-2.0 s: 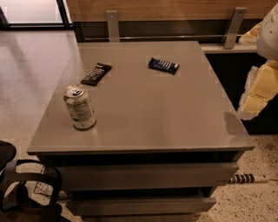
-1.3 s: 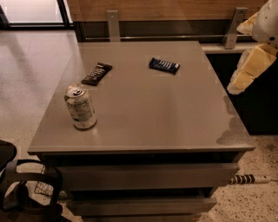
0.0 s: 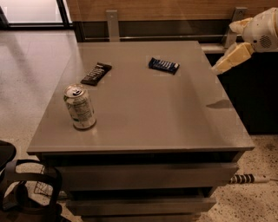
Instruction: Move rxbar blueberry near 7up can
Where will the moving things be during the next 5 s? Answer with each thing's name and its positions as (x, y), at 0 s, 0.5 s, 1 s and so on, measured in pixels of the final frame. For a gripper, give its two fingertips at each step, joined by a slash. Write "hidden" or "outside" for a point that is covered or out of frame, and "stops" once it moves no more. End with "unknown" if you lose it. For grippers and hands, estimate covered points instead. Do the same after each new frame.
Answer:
robot gripper with yellow fingers: (214, 71)/(231, 26) (201, 70)/(217, 31) (185, 71)/(201, 38) (177, 75)/(193, 47) (169, 77)/(182, 52) (161, 77)/(172, 57) (159, 73)/(169, 58) (160, 70)/(167, 58) (161, 69)/(166, 59) stops

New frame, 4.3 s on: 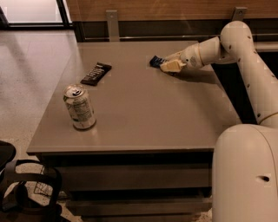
blue rxbar blueberry bar: (165, 65) (165, 65) (165, 65) (166, 64) (167, 62) (167, 60) (171, 59) (173, 64) (171, 73) (166, 82) (156, 92)
robot gripper with yellow fingers: (161, 68)/(165, 59) (161, 68)/(165, 59) (161, 68)/(165, 59) (163, 66)/(167, 57) (164, 65)/(168, 56) (165, 63)/(169, 53) (168, 62)/(172, 52) (170, 68)/(175, 57) (168, 77)/(172, 65) (163, 87)/(167, 74) (154, 98)/(156, 83)

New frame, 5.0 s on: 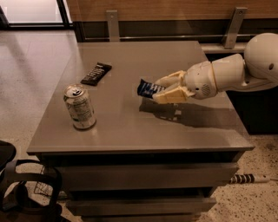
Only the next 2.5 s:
blue rxbar blueberry bar: (156, 92) (147, 99) (139, 103) (132, 106) (130, 113) (131, 122)
robot gripper with yellow fingers: (154, 98)/(156, 83) (145, 105)/(145, 89) (138, 109)/(137, 93) (133, 113)/(129, 95) (131, 116)/(126, 97) (130, 120)/(125, 99)

